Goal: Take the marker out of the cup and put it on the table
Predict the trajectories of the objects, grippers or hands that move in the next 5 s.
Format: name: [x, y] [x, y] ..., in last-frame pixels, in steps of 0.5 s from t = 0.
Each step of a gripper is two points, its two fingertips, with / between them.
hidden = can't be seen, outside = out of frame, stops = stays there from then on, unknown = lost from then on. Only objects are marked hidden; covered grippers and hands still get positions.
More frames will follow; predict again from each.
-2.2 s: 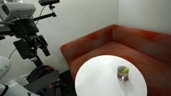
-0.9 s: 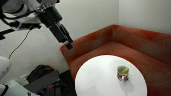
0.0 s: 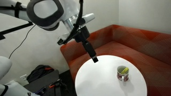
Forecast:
gripper: [97, 61]/[92, 54] [97, 61]/[92, 54] [104, 62]/[98, 56] [111, 63]/[104, 58] [116, 66]/[110, 60] [121, 69]/[115, 61] [122, 69]/[116, 62] [124, 70]/[118, 62] [125, 70]/[119, 63] [124, 71]/[120, 65] [126, 73]/[121, 67]

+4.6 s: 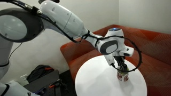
yellow marker: [124, 71] hidden hidden [124, 70] [124, 70] [125, 69] [125, 66] [127, 61] [121, 59] [115, 56] [107, 55]
gripper: [124, 72]/[120, 66] [126, 73]/[121, 68] [126, 73]/[122, 68] [125, 72]/[122, 70] [125, 71]/[124, 70] [125, 70]/[124, 68] [126, 67]/[124, 66] [128, 62]/[127, 60] [128, 55]/[126, 53] [118, 53]/[116, 52] [108, 55]/[106, 54]

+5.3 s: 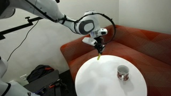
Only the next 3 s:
yellow marker: [100, 55] [99, 58] [100, 62] [100, 64] [100, 66] stops
gripper: [101, 54]/[100, 53] [100, 56]/[99, 56] [101, 61]/[100, 61] [101, 64]/[100, 63] [101, 64]/[99, 64] [104, 63]/[98, 61] [107, 59]/[101, 57]

